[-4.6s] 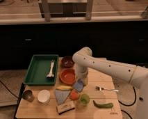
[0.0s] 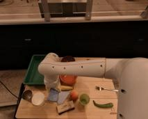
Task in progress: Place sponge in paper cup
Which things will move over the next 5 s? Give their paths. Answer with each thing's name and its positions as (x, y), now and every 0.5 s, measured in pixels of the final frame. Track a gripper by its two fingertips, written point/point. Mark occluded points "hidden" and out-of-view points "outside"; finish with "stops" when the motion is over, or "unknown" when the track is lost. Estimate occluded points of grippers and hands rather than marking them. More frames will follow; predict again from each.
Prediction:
blue sponge: (53, 94) (47, 94) (40, 94) (38, 96) (37, 97) (35, 98) (36, 97) stops
robot's right gripper: (53, 94)/(51, 94) (47, 94)/(45, 94) (38, 95)/(36, 95) (37, 97)/(35, 97) (41, 97)/(30, 100) (45, 96)/(25, 101) (45, 96)/(25, 101) (45, 94)/(26, 99) (46, 92)/(26, 96) stops

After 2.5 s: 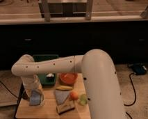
robot's right gripper: (45, 96)/(25, 101) (45, 96)/(25, 101) (45, 94)/(26, 99) (46, 92)/(26, 96) stops

